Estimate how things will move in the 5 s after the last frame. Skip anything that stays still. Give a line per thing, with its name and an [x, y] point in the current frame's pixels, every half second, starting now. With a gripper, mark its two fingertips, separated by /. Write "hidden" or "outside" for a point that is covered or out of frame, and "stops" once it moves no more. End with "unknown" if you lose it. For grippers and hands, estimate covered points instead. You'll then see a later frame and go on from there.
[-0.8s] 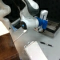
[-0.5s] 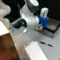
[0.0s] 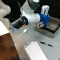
jewelry box lid: [50, 18] [50, 17] [51, 15] [52, 14] [53, 13] [54, 12] [55, 12] [55, 12] stops
gripper: [48, 16]/[48, 15] [48, 14]/[49, 13] [49, 11]/[49, 10] [51, 8]/[51, 7] [53, 5]/[53, 4] [55, 3]/[55, 2] [56, 5]/[58, 1] [56, 7]/outside [54, 8]/[58, 1] [48, 12]/[53, 5] [43, 19]/[47, 13]

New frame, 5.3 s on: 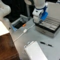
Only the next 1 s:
gripper: [40, 21]/[45, 16] [38, 22]/[43, 17] [37, 24]/[42, 19]

